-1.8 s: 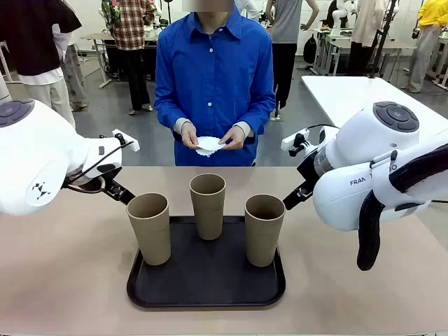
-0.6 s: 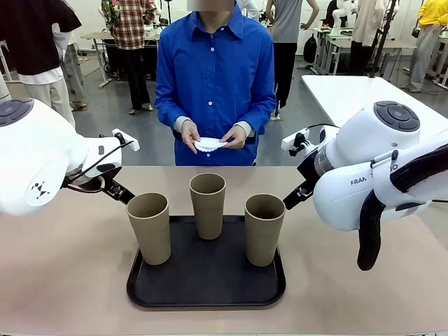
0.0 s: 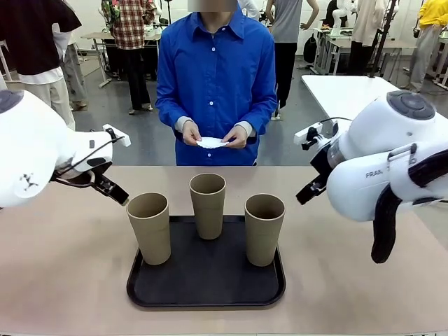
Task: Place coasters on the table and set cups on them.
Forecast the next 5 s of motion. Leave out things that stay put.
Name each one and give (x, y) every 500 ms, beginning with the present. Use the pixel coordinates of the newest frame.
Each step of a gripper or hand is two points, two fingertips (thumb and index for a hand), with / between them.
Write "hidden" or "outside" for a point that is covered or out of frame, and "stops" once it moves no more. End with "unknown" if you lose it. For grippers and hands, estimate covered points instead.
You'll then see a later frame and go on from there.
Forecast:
white scalloped coaster: (212, 142) (213, 142) (212, 142) (211, 142) (211, 142) (212, 142) (212, 142) (213, 140) (213, 137) (236, 144) (293, 171)
stack of white scalloped coasters: (210, 144) (211, 143) (210, 142) (209, 143) (209, 144) (210, 143) (210, 142) (211, 141) (210, 137) (208, 134) (205, 134)
hand on the left: (200, 140)/(199, 145) (199, 139)/(199, 144) (199, 139)/(199, 144) (199, 141)/(199, 145) (200, 141)/(199, 145) (201, 140)/(199, 145) (201, 140)/(199, 145) (200, 138)/(201, 143) (199, 135)/(203, 140) stops
hand on the right: (222, 141)/(225, 146) (222, 140)/(225, 146) (221, 141)/(224, 146) (221, 141)/(223, 146) (221, 141)/(223, 146) (221, 140)/(223, 145) (221, 140)/(223, 145) (223, 140)/(222, 145) (225, 138)/(222, 143) (244, 143)/(245, 145) (295, 164)/(300, 164)
robot's left gripper: (126, 203)/(103, 189) (103, 215)/(80, 200) (86, 217)/(62, 199) (87, 219)/(64, 202) (64, 176)/(61, 184) outside/(5, 188) outside outside stops
robot's right gripper: (324, 185)/(300, 201) (365, 193)/(339, 211) (399, 194)/(369, 218) (392, 198)/(363, 220) (418, 214)/(398, 199) outside outside outside outside stops

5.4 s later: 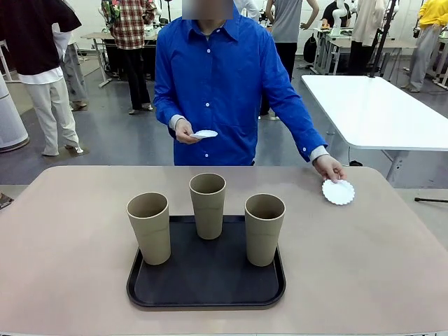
stack of white scalloped coasters: (204, 134) (202, 135) (200, 137) (198, 138) (198, 141) (197, 143) (202, 142) (206, 141) (208, 140) stops
hand on the left: (193, 134)/(200, 139) (191, 136)/(198, 140) (188, 137)/(195, 142) (187, 138)/(193, 143) (187, 139)/(191, 144) (187, 140)/(189, 146) (192, 139)/(194, 145) (195, 138)/(197, 144) (196, 136)/(198, 142) stops
hand on the right: (335, 181)/(344, 178) (282, 161)/(286, 164) (229, 141)/(227, 149) (207, 135)/(204, 144) (206, 138)/(205, 145) (205, 141)/(206, 146) (212, 140)/(212, 145) (216, 138)/(216, 144) stops
robot's right gripper: outside outside outside outside outside (377, 173)/(382, 181) (350, 178)/(355, 194) (349, 178)/(353, 194) (342, 178)/(357, 205) (330, 186)/(344, 215) (320, 186)/(327, 212)

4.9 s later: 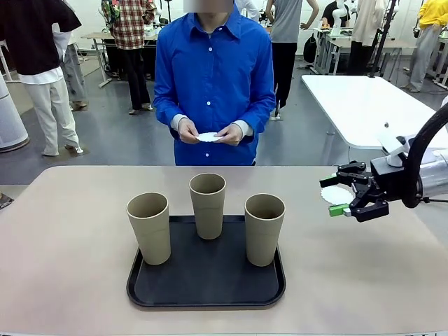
robot's right gripper: (321, 186)/(329, 211) (321, 185)/(329, 211) (317, 190)/(326, 215) (305, 206)/(317, 230) (290, 222)/(302, 245) (283, 221)/(295, 243) (274, 216)/(286, 238) (270, 218)/(283, 240) (264, 225)/(277, 247) (259, 229)/(272, 251) (252, 231)/(266, 252)

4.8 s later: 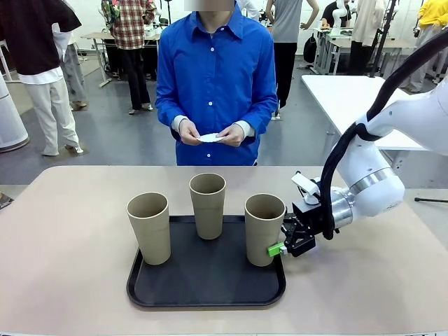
tall beige cup: (265, 230) (262, 229) (260, 226) (267, 178) (281, 144) (305, 128) (331, 113) (364, 100) (382, 97) (377, 105) (371, 112)
robot's right gripper: (254, 231)/(268, 252) (251, 239)/(256, 248) (251, 238)/(256, 245) (254, 194)/(262, 212) (261, 151)/(268, 167) (265, 149)/(271, 165) (325, 121)/(326, 132) (355, 111)/(353, 121) (374, 107)/(370, 115) (374, 107)/(370, 115) (372, 109)/(369, 118)

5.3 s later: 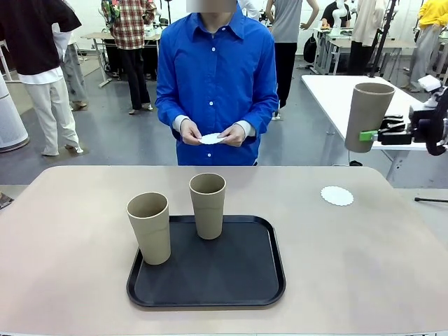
tall beige cup: (368, 117) (360, 134) (356, 153) (349, 167) (348, 168) (346, 169) (344, 170) (343, 172) stops
robot's right gripper: (359, 127)/(360, 136) (350, 143)/(354, 152) (347, 162)/(353, 172) (340, 173)/(346, 183) (338, 174)/(343, 184) (337, 174)/(343, 184) (334, 177)/(341, 187) (334, 178)/(340, 188) (334, 178)/(342, 189) (336, 181)/(345, 193) (336, 179)/(346, 191)

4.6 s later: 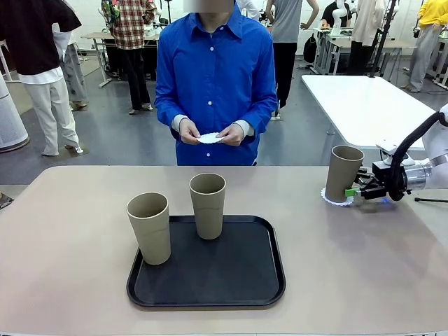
robot's right gripper: (336, 181)/(345, 193) (336, 179)/(346, 191) (339, 178)/(348, 190) (346, 173)/(355, 185) (353, 172)/(362, 182) (378, 164)/(373, 171) (392, 155)/(379, 163) (398, 154)/(379, 167) (384, 154)/(364, 169) stops

